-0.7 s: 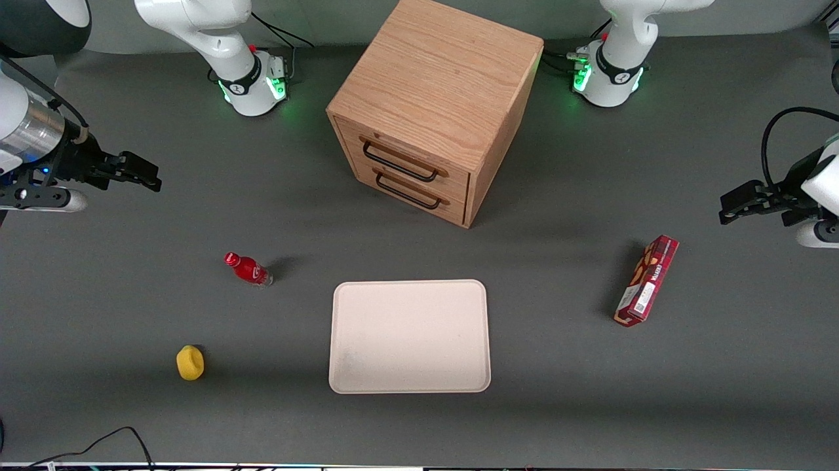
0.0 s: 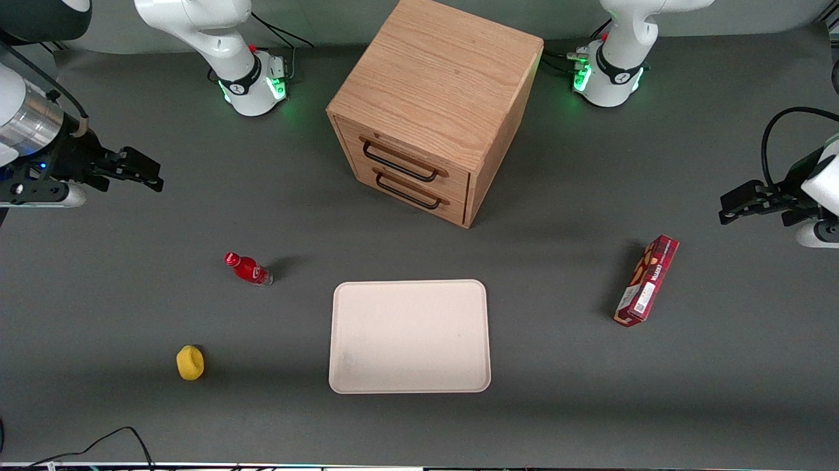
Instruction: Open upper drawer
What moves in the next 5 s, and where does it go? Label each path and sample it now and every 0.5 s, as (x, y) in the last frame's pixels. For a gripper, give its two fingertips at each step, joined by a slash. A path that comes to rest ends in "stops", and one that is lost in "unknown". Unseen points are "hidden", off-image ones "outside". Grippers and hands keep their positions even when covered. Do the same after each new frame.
wooden upper drawer with black handle: (431, 110) (431, 110) (431, 110) (431, 110) (431, 110) (431, 110) (428, 115) (413, 141) (397, 170) (384, 193) (377, 205)
gripper: (111, 187)/(160, 187) (211, 171)/(261, 156) (294, 180)/(332, 145) (350, 205)/(370, 163) (384, 204)/(398, 165) (392, 201)/(406, 164) (391, 207)/(406, 171) (378, 245)/(395, 209) (359, 268)/(376, 233) (339, 292)/(355, 256) (319, 304)/(337, 267)

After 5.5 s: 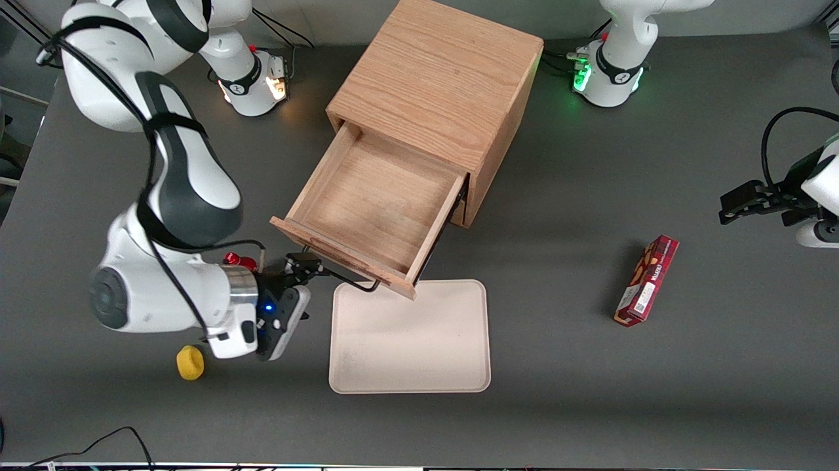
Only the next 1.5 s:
gripper: (307, 313)/(327, 273) (224, 281)/(265, 249) (133, 217)/(180, 205) (102, 173)/(152, 170)

